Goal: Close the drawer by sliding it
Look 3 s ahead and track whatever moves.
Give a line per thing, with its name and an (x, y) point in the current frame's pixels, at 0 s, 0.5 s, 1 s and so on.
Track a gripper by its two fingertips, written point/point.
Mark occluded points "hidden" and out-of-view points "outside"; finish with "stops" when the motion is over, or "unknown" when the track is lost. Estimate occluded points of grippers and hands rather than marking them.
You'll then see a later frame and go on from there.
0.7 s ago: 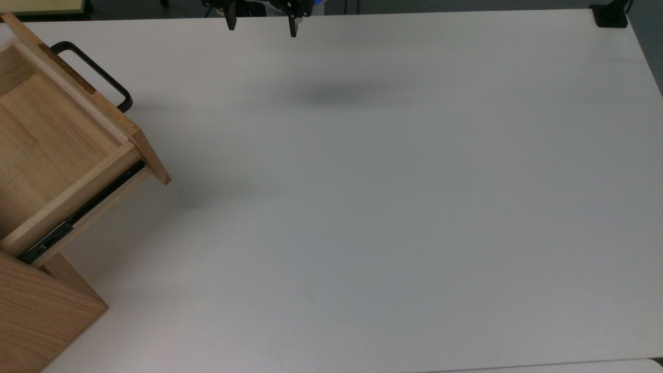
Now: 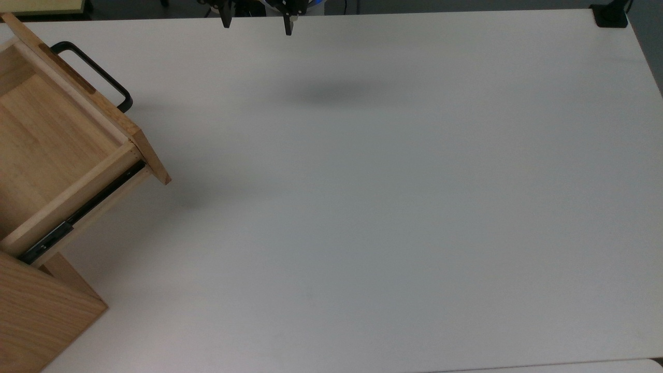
wooden drawer with black handle: (66, 149) (66, 149) (66, 149) (62, 153) (45, 181) (20, 234) (17, 238)
gripper: (232, 31)/(288, 40) (227, 30)/(277, 39) (234, 37)/(238, 39) (153, 87)/(155, 88) (75, 116)/(76, 117) outside outside

